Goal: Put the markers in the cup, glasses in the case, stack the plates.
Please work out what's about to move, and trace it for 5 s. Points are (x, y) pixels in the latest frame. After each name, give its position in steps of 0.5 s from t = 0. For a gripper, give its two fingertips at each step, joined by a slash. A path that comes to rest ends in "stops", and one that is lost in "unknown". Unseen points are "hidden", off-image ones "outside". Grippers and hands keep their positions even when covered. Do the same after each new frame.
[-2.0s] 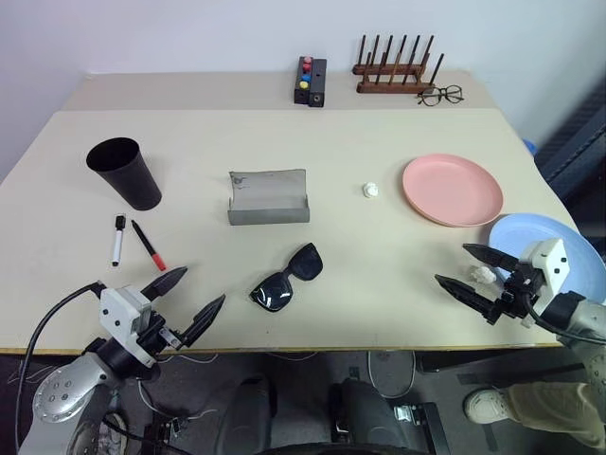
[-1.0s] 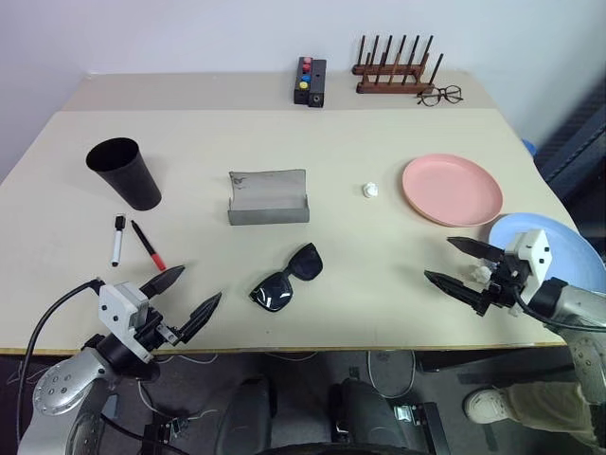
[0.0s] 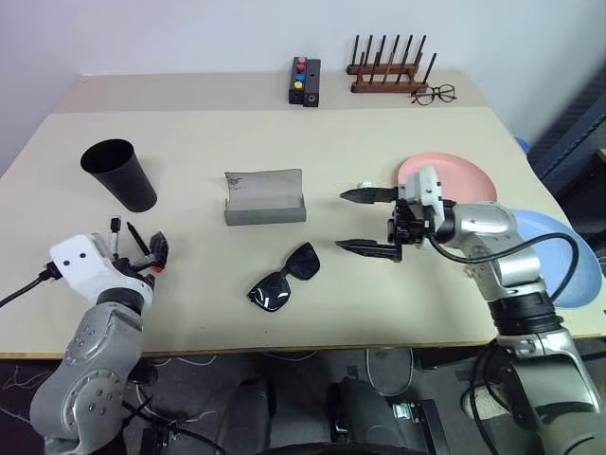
black marker with red cap: (148, 246) hidden hidden hidden hidden (141, 246) hidden hidden hidden hidden (150, 192)
white marker with black cap: (117, 240) hidden hidden hidden hidden (117, 240) hidden hidden hidden (79, 250) (70, 253)
left gripper: (98, 237)/(160, 233) (97, 233)/(155, 230) (110, 236)/(167, 230) (120, 237)/(176, 230) (119, 245)/(173, 236) (104, 250)/(154, 237) (123, 251)/(174, 238) (125, 253)/(176, 236) (128, 253)/(161, 240) (150, 242)/(161, 236) (149, 198)/(157, 194)
right gripper: (339, 195)/(334, 243) (323, 192)/(320, 240) (313, 190)/(311, 238) (309, 189)/(308, 238) (309, 189)/(308, 237) (309, 191)/(308, 239) (310, 190)/(308, 238) (310, 189)/(307, 237) stops

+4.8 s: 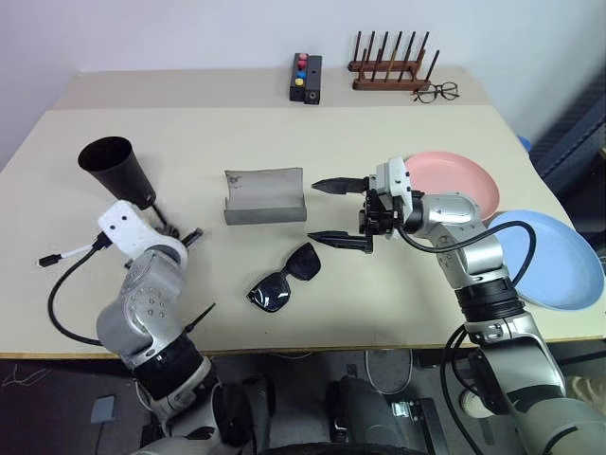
black marker with red cap: (167, 227) (125, 141) (69, 103) (36, 103) hidden hidden hidden hidden hidden hidden hidden
left gripper: (165, 229)/(172, 226) (126, 150)/(134, 148) (68, 112)/(78, 109) (31, 105)/(42, 101) (30, 109)/(56, 101) (38, 118)/(88, 103) (21, 108)/(63, 89) (0, 129)/(27, 115) (5, 189)/(44, 203) (30, 214)/(67, 237) (58, 223)/(90, 251)
right gripper: (311, 186)/(307, 234) (304, 190)/(299, 237) (300, 191)/(293, 237) (300, 191)/(292, 237) (301, 191)/(293, 237) (302, 191)/(294, 236) (303, 191)/(294, 236) (300, 191)/(292, 236) (295, 192)/(287, 237) (297, 195)/(288, 240) (298, 197)/(290, 242)

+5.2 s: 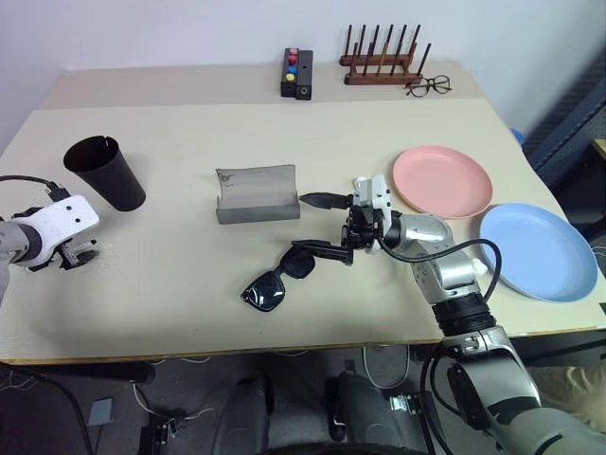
white marker with black cap: (63, 254) (63, 254) (63, 254) (63, 254) (63, 254) (63, 254) (63, 254) (63, 254) (63, 254) (63, 254) (70, 277)
left gripper: (70, 222)/(99, 252) (68, 238)/(89, 273) (43, 227)/(70, 257) (16, 223)/(49, 248) (0, 220)/(29, 240) (1, 226)/(38, 244) (23, 237)/(57, 264) (40, 246)/(80, 274) (21, 234)/(68, 248) (5, 241)/(59, 237) (16, 266)/(73, 262)
right gripper: (298, 198)/(291, 243) (300, 199)/(292, 244) (299, 200)/(290, 244) (297, 200)/(288, 244) (295, 201)/(287, 245) (295, 201)/(287, 245) (297, 204)/(288, 246) (302, 206)/(294, 248) (304, 210)/(297, 252) (308, 210)/(301, 251) (310, 210)/(303, 251)

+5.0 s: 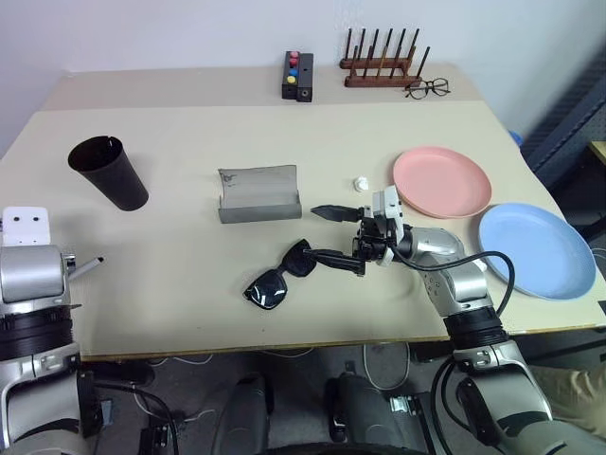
white marker with black cap: (70, 277) (78, 287) (79, 286) (79, 287) (79, 290) (79, 293) (118, 283) (157, 149) (90, 104) (32, 119) (21, 124)
left gripper: (16, 266)/(73, 262) (17, 231)/(80, 232) (54, 211)/(108, 235) (77, 242)/(112, 260) (81, 258)/(104, 272) (85, 275)/(95, 283) (123, 273)/(128, 279) (157, 139)/(164, 143) (84, 95)/(94, 96) (21, 103)/(30, 100) (10, 109)/(19, 107)
right gripper: (310, 210)/(303, 251) (311, 209)/(302, 249) (319, 224)/(316, 268) (323, 242)/(327, 290) (320, 238)/(323, 286) (317, 234)/(320, 282) (314, 229)/(316, 277) (313, 217)/(312, 264) (315, 159)/(305, 203) (317, 139)/(306, 183) (316, 135)/(306, 179)

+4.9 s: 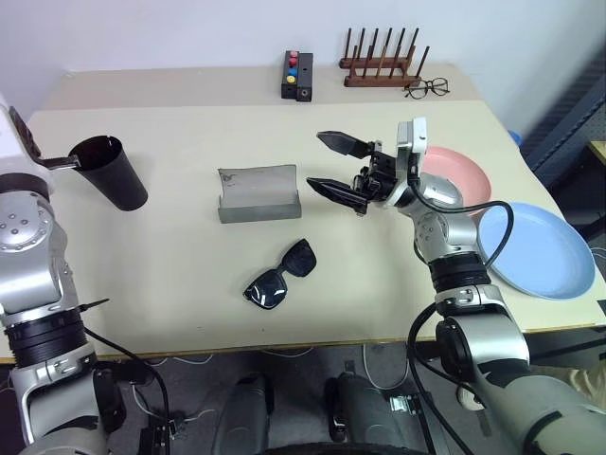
white marker with black cap: (15, 124) (46, 123) (83, 133) hidden hidden hidden hidden hidden hidden hidden hidden
gray glasses case: (259, 194) (259, 194) (259, 194) (259, 194) (259, 194) (259, 194) (259, 194) (259, 194) (252, 191) (267, 203) (273, 211)
left gripper: (4, 109)/(12, 106) (36, 111)/(44, 108) (75, 122)/(82, 119) (40, 121)/(102, 114) (198, 128)/(232, 161) (236, 165)/(250, 200) (249, 189)/(256, 223) (241, 194)/(248, 227) (241, 208)/(245, 216) (249, 218)/(252, 226) (252, 227)/(256, 236)
right gripper: (316, 135)/(306, 179) (316, 135)/(305, 178) (317, 135)/(305, 178) (318, 135)/(307, 178) (333, 168)/(322, 210) (381, 207)/(370, 249) (411, 212)/(396, 256) (406, 205)/(390, 250) (402, 199)/(386, 245) (397, 200)/(381, 245) (397, 198)/(381, 244)

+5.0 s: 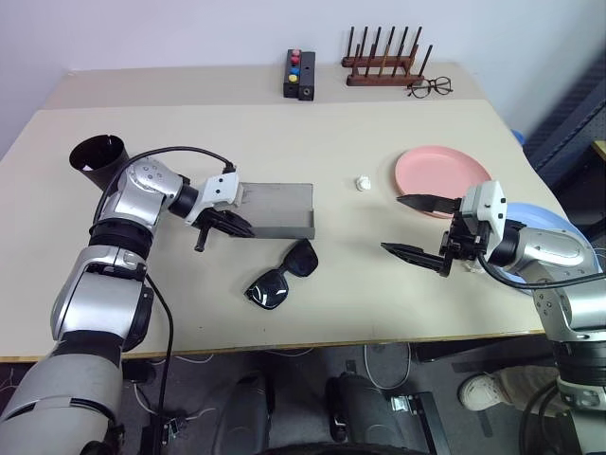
black sunglasses: (281, 275) (281, 275) (281, 275) (281, 275) (281, 275) (281, 275) (285, 273) (286, 258) (281, 224) (266, 182) (263, 190)
left gripper: (252, 227)/(256, 236) (250, 209)/(246, 242) (268, 229)/(264, 267) (286, 235)/(299, 265) (266, 251)/(283, 277) (274, 265)/(296, 287) (274, 267)/(286, 278) (275, 255)/(282, 262) (268, 223)/(273, 230) (253, 182)/(258, 189) (252, 184)/(257, 193)
right gripper: (397, 198)/(381, 244) (395, 199)/(380, 245) (392, 197)/(377, 241) (404, 233)/(399, 277) (414, 220)/(409, 265) (408, 220)/(403, 264) (406, 221)/(401, 265) (404, 220)/(399, 264) (401, 216)/(395, 260) (394, 214)/(389, 257) (391, 215)/(385, 259)

